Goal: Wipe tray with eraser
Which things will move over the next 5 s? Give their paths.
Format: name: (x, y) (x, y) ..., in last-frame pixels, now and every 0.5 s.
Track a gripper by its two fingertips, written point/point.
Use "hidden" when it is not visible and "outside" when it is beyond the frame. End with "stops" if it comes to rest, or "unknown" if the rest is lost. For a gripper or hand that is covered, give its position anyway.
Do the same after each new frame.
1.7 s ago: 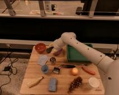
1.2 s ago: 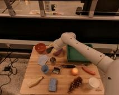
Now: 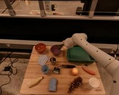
black eraser: (61, 46) (61, 46) (64, 45) (69, 43) (73, 42) (74, 42) (78, 41) (82, 42) (84, 44) (85, 46) (85, 47)
robot's right gripper: (61, 46)/(61, 45) (61, 46)/(61, 45) (66, 44)/(66, 43) (70, 42)/(70, 41) (73, 42)/(74, 41) (74, 42)/(74, 41) (77, 41)/(77, 40) (83, 41)/(84, 41) (83, 43)/(84, 42) (84, 45)/(85, 44) (84, 46)/(84, 45)

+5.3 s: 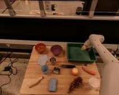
black eraser: (85, 48) (85, 49) (85, 49) (86, 49) (86, 50) (84, 50) (83, 50) (80, 51) (78, 52) (76, 52) (76, 52)
robot's right gripper: (83, 47)/(84, 46) (83, 48)/(84, 47) (83, 48)/(84, 47) (84, 48)/(84, 47) (84, 49)/(85, 48) (83, 48)/(83, 47) (81, 48)/(82, 47) (79, 50)/(79, 49) (76, 50)/(76, 50) (74, 50)/(74, 49) (74, 50)/(74, 49)

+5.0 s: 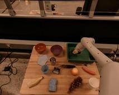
black eraser: (76, 52) (76, 53) (77, 55) (77, 55) (79, 55) (82, 55) (84, 54) (86, 53) (86, 52) (84, 49) (81, 49)
robot's right gripper: (74, 50)/(74, 49) (75, 52)/(75, 51) (74, 53)/(75, 52) (75, 54)/(75, 53) (77, 54)/(77, 53) (80, 54)/(80, 53) (82, 52)/(83, 52) (85, 52)/(85, 51) (84, 51)/(85, 50) (82, 48)/(82, 47) (80, 49)/(81, 48)

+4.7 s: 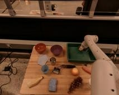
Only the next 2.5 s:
black eraser: (83, 48) (80, 50) (78, 52) (76, 53) (77, 53) (78, 53)
robot's right gripper: (81, 47)/(82, 47) (78, 49)/(79, 49) (75, 50)/(76, 49) (74, 51)/(74, 51) (75, 52)/(75, 51) (76, 52)/(77, 51)

